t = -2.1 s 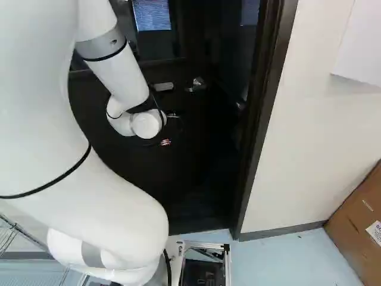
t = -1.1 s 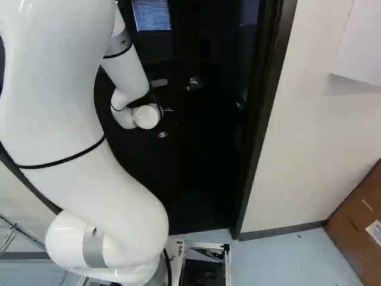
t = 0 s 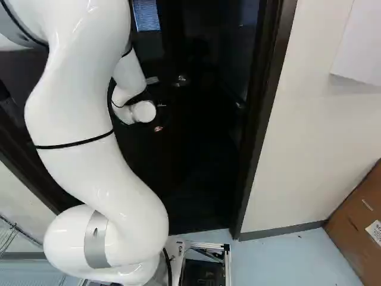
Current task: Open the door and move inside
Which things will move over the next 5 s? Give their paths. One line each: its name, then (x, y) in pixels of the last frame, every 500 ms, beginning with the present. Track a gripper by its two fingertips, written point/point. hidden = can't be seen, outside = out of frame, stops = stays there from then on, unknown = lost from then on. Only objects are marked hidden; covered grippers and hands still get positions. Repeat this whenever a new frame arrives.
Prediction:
dark wooden door: (112, 103) (108, 102) (104, 101) (99, 99) (94, 98) (90, 98) (86, 97) (81, 96) (76, 96) (71, 95) (66, 95)
black robot gripper: (145, 92)/(166, 89) (141, 91)/(160, 88) (137, 90)/(155, 87) (133, 90)/(150, 86) (130, 90)/(146, 87) (125, 91)/(141, 87) (120, 91)/(135, 88) (115, 92)/(130, 89) (110, 93)/(124, 90) (106, 94)/(121, 91) (106, 94)/(120, 90)

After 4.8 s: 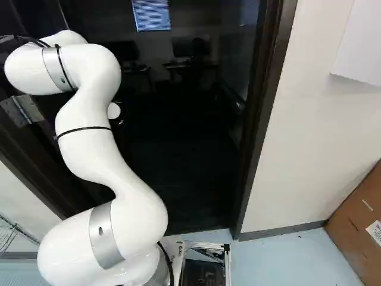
dark wooden door: (68, 95) (64, 95) (62, 95) stops
black robot gripper: (105, 95)/(119, 91) (107, 93)/(122, 89) (111, 92)/(126, 89) (116, 91)/(133, 88) (121, 91)/(139, 88) (125, 91)/(145, 88) (131, 92)/(152, 90) (136, 94)/(159, 92) (141, 96)/(165, 94) (147, 98)/(172, 97) (148, 102)/(176, 100)

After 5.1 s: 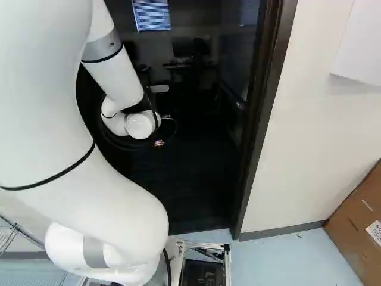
dark wooden door: (60, 95) (60, 95) (60, 95) (60, 95) (60, 95) (57, 98) (51, 105) (43, 113) (43, 123) (52, 136) (50, 143)
black robot gripper: (148, 102)/(176, 101) (150, 112)/(182, 111) (149, 126)/(187, 126) (149, 131)/(189, 130) stops

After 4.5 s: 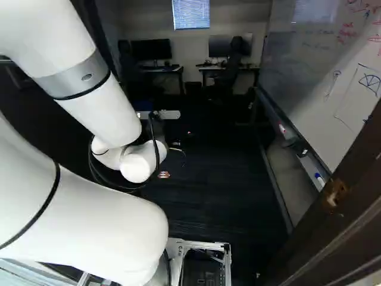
dark wooden door: (52, 136) (50, 143) (48, 150) (44, 160) (39, 170) (34, 178) (28, 190) (24, 205) (21, 223) (21, 250) (24, 271)

